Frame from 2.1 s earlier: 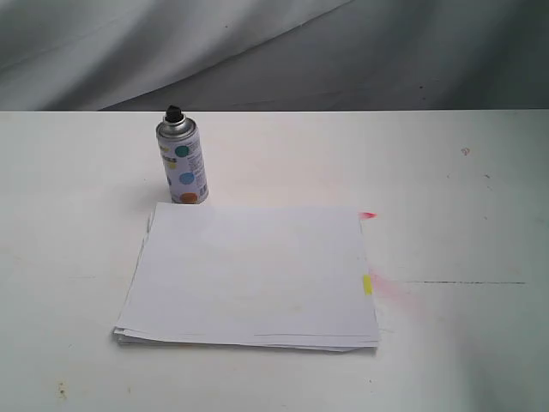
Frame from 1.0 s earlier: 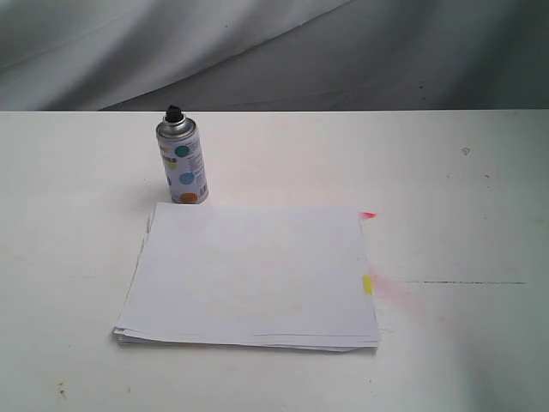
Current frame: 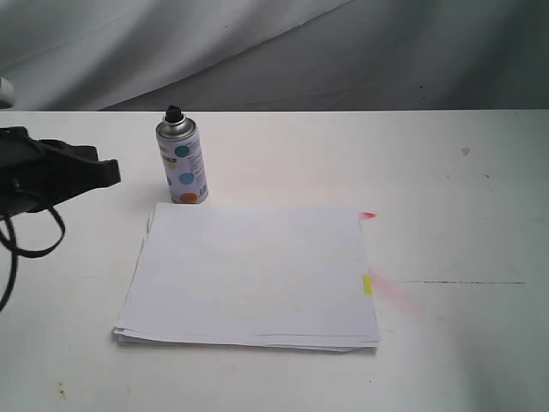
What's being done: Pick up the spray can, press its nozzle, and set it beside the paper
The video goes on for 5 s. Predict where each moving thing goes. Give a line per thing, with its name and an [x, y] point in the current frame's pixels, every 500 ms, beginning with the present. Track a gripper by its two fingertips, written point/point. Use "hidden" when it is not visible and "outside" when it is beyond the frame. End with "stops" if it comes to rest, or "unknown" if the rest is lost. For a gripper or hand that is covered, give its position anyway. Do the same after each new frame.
left gripper: [118, 173]/[96, 155] [175, 209]/[160, 173] [191, 203]/[163, 171] [196, 185]/[149, 166] [205, 176]/[148, 163] [216, 176]/[161, 164] [215, 171]/[164, 163] [207, 169]/[161, 164] [205, 168]/[158, 163] [204, 170]/[160, 157] [204, 172]/[163, 149]

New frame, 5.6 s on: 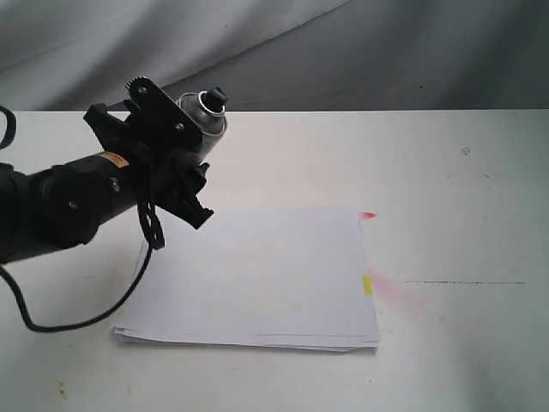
spray can with colored dots: [188, 143] [184, 169] [179, 183] [178, 184] [178, 185] [178, 186] [177, 186] [176, 185] [173, 189] stops
left gripper: [204, 174]/[166, 139] [208, 207]/[164, 152] [207, 223]/[164, 160] [205, 226]/[164, 160] [205, 228]/[164, 159] [204, 229]/[165, 159] [204, 229]/[165, 159] [203, 229]/[164, 160] [197, 234]/[161, 162] [194, 237]/[159, 164] [194, 237]/[159, 164]
right gripper: outside outside outside outside outside outside outside [317, 119]/[313, 106] [278, 150]/[273, 137] [260, 171]/[254, 159] [258, 175]/[252, 163]

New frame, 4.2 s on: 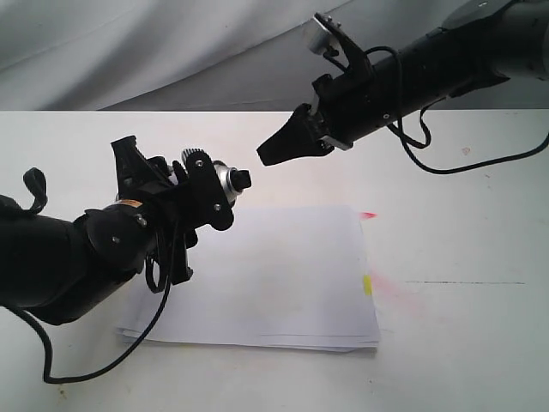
spray can with colored dots: [171, 191] [171, 191] [171, 191] [168, 189] [160, 190] [158, 191] [158, 191] [158, 191] [161, 190] [166, 190] [67, 132]
left gripper: [194, 237]/[159, 164] [194, 237]/[159, 164] [194, 237]/[159, 164] [191, 235]/[156, 162] [184, 236]/[147, 163] [182, 236]/[144, 164] [182, 236]/[144, 164] [182, 236]/[143, 164] [185, 235]/[147, 163] [190, 236]/[154, 163] [126, 154]/[99, 134]
right gripper: [264, 163]/[258, 151] [256, 177]/[250, 165] [258, 174]/[252, 162] [251, 179]/[245, 168] [236, 182]/[230, 171] [231, 183]/[225, 171] [231, 183]/[225, 171] [229, 182]/[223, 171] [233, 182]/[227, 171] [287, 137]/[280, 124] [286, 142]/[280, 129]

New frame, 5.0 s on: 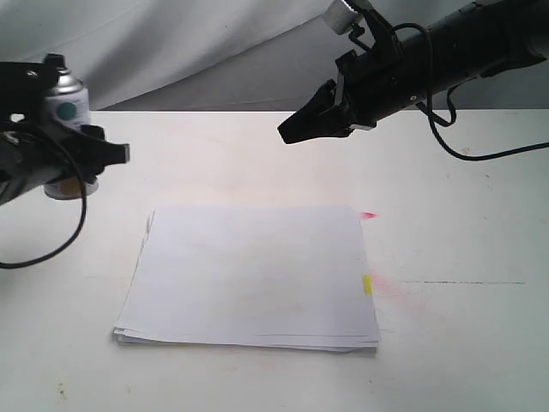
spray can with colored dots: [67, 132] [83, 139] [92, 149] [98, 161] [103, 174] [112, 179] [119, 179] stops
left gripper: [126, 154]/[99, 134] [136, 156]/[113, 140] [142, 166]/[121, 151] [147, 180]/[126, 164] [151, 194]/[131, 177] [157, 202]/[140, 184] [161, 202]/[147, 182] [132, 166]/[123, 147] [62, 86]/[60, 69] outside outside
right gripper: [286, 142]/[280, 129] [286, 142]/[280, 129] [286, 141]/[280, 128] [286, 139]/[280, 126] [286, 137]/[280, 124] [287, 136]/[280, 124] [287, 136]/[280, 124] [303, 119]/[296, 104] [344, 75]/[335, 57] outside outside

